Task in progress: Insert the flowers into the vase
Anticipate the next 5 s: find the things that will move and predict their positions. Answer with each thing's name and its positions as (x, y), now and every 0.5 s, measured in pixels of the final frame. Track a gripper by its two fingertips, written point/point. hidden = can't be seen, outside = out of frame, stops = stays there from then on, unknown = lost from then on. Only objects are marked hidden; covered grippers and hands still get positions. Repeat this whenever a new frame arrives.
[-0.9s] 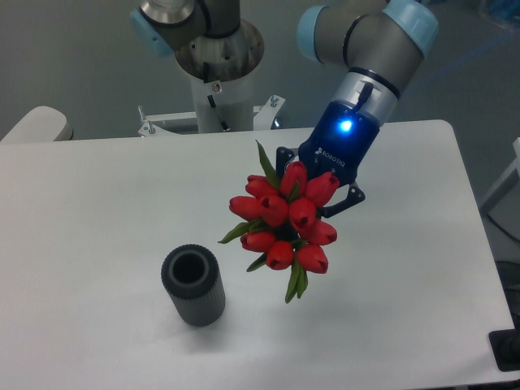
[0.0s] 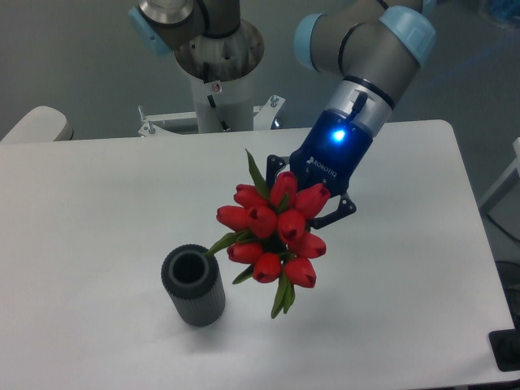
red tulip bouquet: (272, 232) (248, 217) (224, 202) (187, 182) (154, 171) (156, 177) (163, 195) (170, 213) (177, 230) (182, 244) (178, 260)
gripper: (282, 246)/(269, 238) (271, 254)/(257, 245) (245, 243)/(233, 233) (184, 220)/(174, 207) (155, 211)/(147, 199) (156, 214)/(148, 201) (157, 219)/(149, 207) (166, 235)/(159, 224) (179, 255)/(172, 244) (188, 268)/(177, 252) (210, 282)/(181, 237)

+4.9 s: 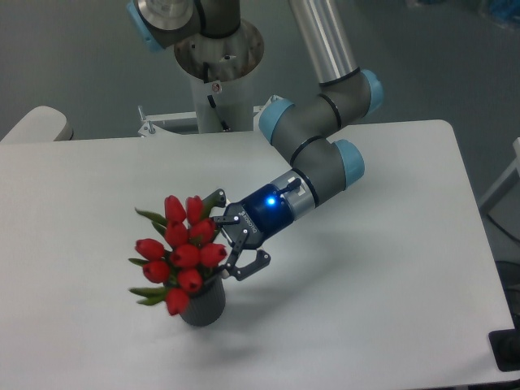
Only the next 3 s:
red tulip bouquet: (181, 258) (167, 264) stops
gripper: (206, 280)/(180, 241) (217, 283)/(187, 239) (261, 277)/(225, 236) (347, 241)/(300, 213) (417, 202)/(362, 187) (450, 174)/(393, 161) (447, 173)/(398, 154)

